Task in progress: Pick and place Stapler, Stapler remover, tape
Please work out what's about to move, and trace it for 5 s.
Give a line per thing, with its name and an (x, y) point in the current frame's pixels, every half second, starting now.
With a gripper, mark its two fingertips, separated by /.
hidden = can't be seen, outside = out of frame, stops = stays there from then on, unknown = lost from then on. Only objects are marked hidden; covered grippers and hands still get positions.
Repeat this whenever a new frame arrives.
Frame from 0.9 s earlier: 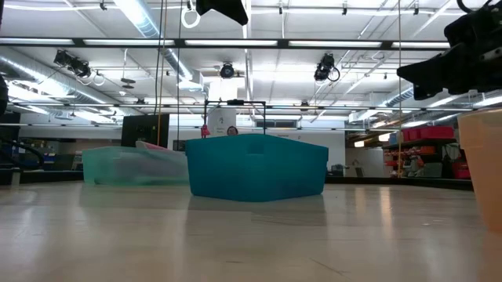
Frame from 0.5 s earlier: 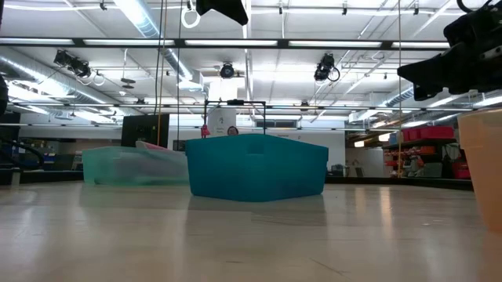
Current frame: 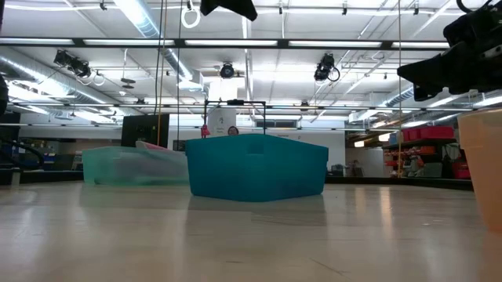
robot's left gripper: (253, 17)/(253, 17) (274, 43)/(274, 43) (268, 83)/(268, 83) (214, 88)/(214, 88) (168, 84)/(168, 84) (146, 84)/(146, 84) (135, 76)/(135, 76) (122, 81)/(122, 81) (120, 83)/(120, 83) (120, 77)/(119, 76) (119, 63)/(118, 62)

